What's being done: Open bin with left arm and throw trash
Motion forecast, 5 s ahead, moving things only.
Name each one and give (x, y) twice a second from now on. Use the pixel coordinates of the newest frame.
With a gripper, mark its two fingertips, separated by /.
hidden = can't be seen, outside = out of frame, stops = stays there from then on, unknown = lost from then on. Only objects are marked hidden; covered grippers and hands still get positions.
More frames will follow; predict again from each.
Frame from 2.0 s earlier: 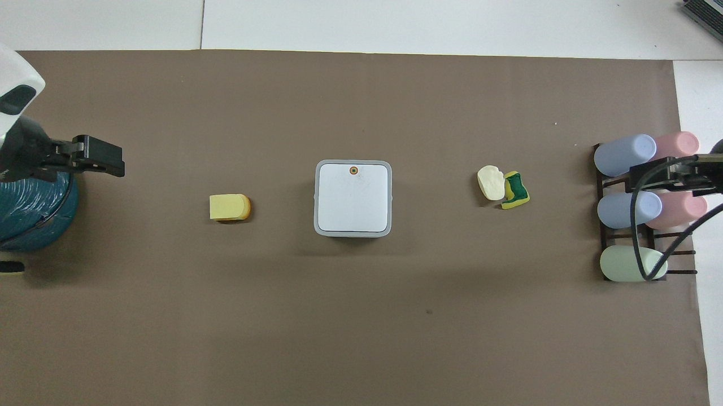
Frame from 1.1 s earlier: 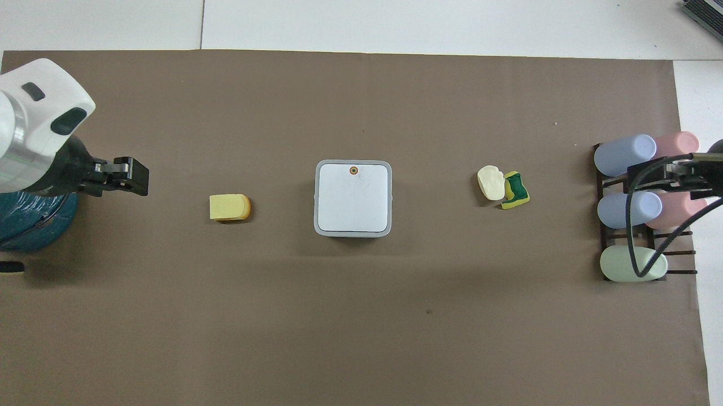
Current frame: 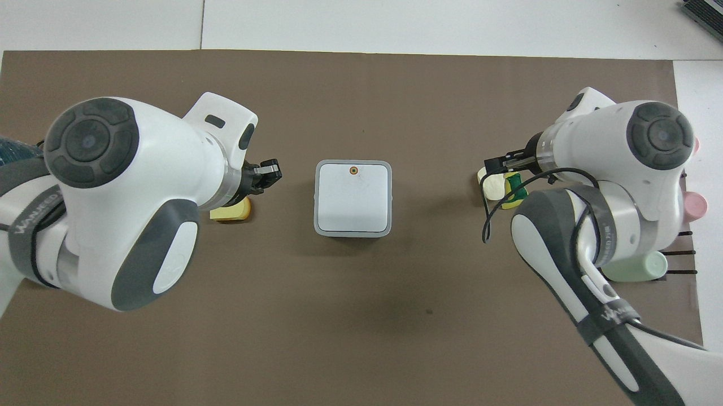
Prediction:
white bin lid: (354, 198) (354, 198) (354, 198) (354, 198) (354, 199) (354, 201) (354, 215) (354, 223) stops
off-white bread piece: (490, 183) (490, 183) (490, 183) (485, 177) (486, 168) (488, 159) (454, 161) (389, 177) (348, 191) (337, 194) (336, 195)
robot's left gripper: (257, 185)/(257, 185) (303, 173)/(302, 173) (326, 173)/(325, 173) (344, 180)/(343, 180) (349, 177)/(348, 177) (342, 179)/(342, 179) (277, 164)/(276, 165) (148, 172)/(147, 172) (74, 183)/(69, 184) (19, 193)/(1, 195) (40, 190)/outside
robot's right gripper: (538, 154)/(494, 164) (503, 168)/(467, 183) (501, 180)/(470, 193) (487, 183)/(481, 185) (480, 165)/(477, 165) (481, 152)/(478, 151) (462, 163)/(460, 160) (383, 173)/(381, 171) (363, 190)/(349, 179) (375, 195)/(343, 168) (461, 155)/(421, 138)

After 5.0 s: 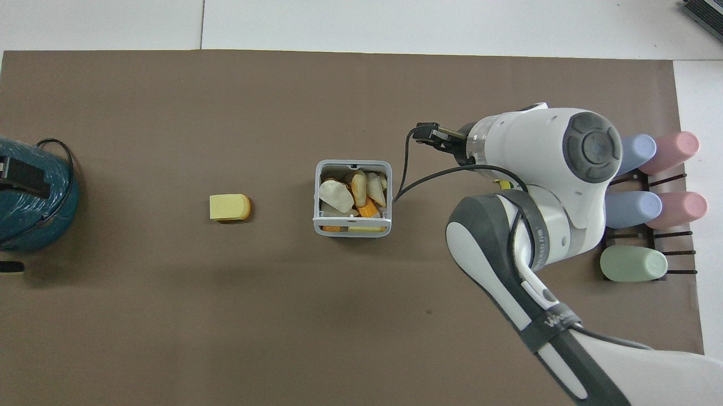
robot's left gripper: (39, 190)/outside (73, 184)/(7, 182) (75, 185)/(9, 182) (76, 185)/(9, 182) (74, 185)/(7, 182) (74, 185)/(7, 182) (74, 185)/(7, 183) (74, 185)/(7, 183) (74, 185)/(7, 183) (93, 203)/(28, 198) (105, 192)/(41, 186)
robot's right gripper: (457, 156)/(417, 138) (537, 156)/(496, 159) (541, 174)/(503, 183) (534, 184)/(497, 192) (532, 186)/(496, 194) (532, 185)/(495, 194) (529, 185)/(495, 194) (513, 189)/(507, 191) stops

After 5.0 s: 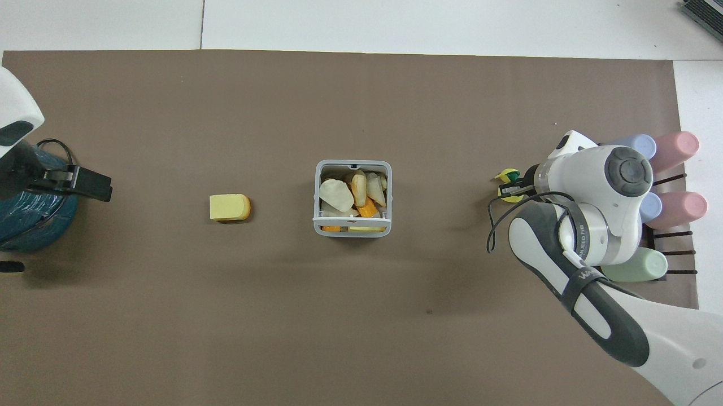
green and yellow sponge: (511, 186) (512, 185) (509, 180) (491, 179) (480, 178) (478, 177) (477, 176) (464, 173) (451, 170) (387, 174) (364, 198)
yellow cake piece: (229, 208) (229, 208) (229, 208) (229, 208) (229, 208) (229, 208) (226, 203) (211, 181) (198, 164) (196, 159) (202, 159)
robot's left gripper: (103, 193)/(39, 187) (164, 183)/(108, 181) (234, 187)/(188, 188) (241, 196)/(199, 197) (249, 198)/(210, 199) (246, 200)/(217, 201) (235, 197)/(228, 197) (217, 168)/(211, 168) (202, 150)/(196, 150) (200, 144)/(194, 145) (205, 145)/(199, 145)
robot's right gripper: (512, 186)/(510, 186) (513, 185)/(511, 186) (511, 181)/(509, 181) (493, 181)/(491, 181) (480, 179)/(479, 178) (480, 179)/(479, 179) (480, 179)/(478, 178) (469, 173)/(467, 172) (455, 172)/(453, 171) (388, 177)/(387, 176) (368, 196)/(348, 178)

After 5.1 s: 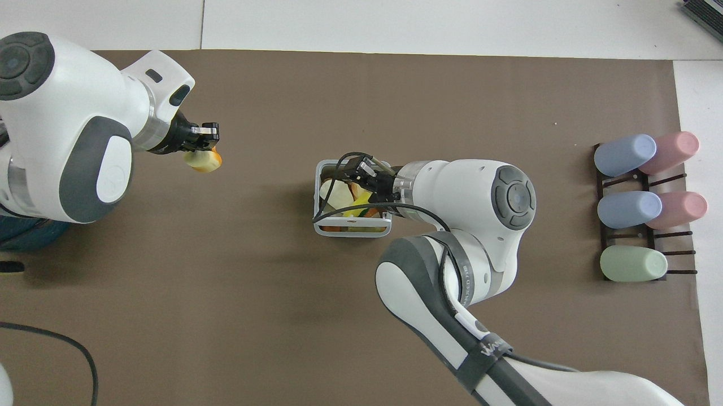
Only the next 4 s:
yellow cake piece: (202, 159) (256, 159) (323, 177) (345, 202) (342, 205) stops
robot's left gripper: (207, 145)/(201, 146) (261, 144)/(255, 146) (328, 163)/(322, 165) (351, 192)/(346, 194) (360, 189)/(338, 196) (368, 174)/(325, 189) (367, 173)/(325, 189) (276, 149)/(227, 164) (154, 145)/(98, 155)
robot's right gripper: (372, 196)/(348, 176) (480, 172)/(440, 149) (558, 166)/(508, 152) (633, 168)/(576, 160) (686, 171)/(627, 162) (697, 180)/(635, 172) (690, 182)/(628, 176) (690, 182)/(628, 176) (698, 185)/(636, 178)

